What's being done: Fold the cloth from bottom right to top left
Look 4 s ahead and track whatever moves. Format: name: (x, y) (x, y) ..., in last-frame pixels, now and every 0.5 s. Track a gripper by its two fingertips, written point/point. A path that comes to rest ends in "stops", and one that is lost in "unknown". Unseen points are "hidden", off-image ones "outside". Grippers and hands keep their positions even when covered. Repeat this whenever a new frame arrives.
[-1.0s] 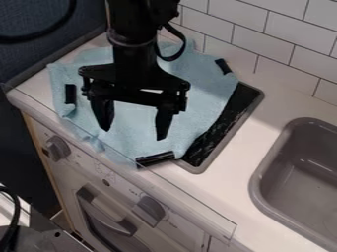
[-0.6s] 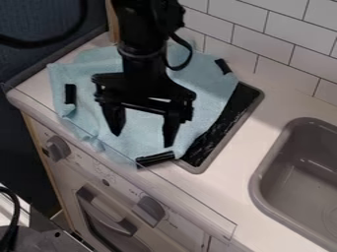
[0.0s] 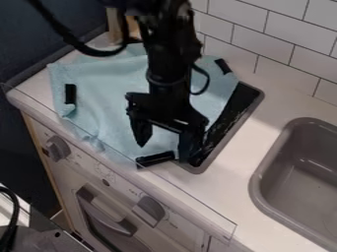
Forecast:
light blue cloth: (142, 99) (142, 99) (142, 99) (145, 100) (142, 89) (135, 69) (119, 49) (116, 64) (114, 70)
black robot gripper: (142, 146)/(184, 162) (139, 157)/(174, 178) (141, 160)/(170, 178) (157, 165)/(167, 171) (156, 116)/(164, 120) (119, 44)/(127, 45) (74, 27)/(82, 29) (78, 57)/(88, 58) (75, 28)/(99, 37)

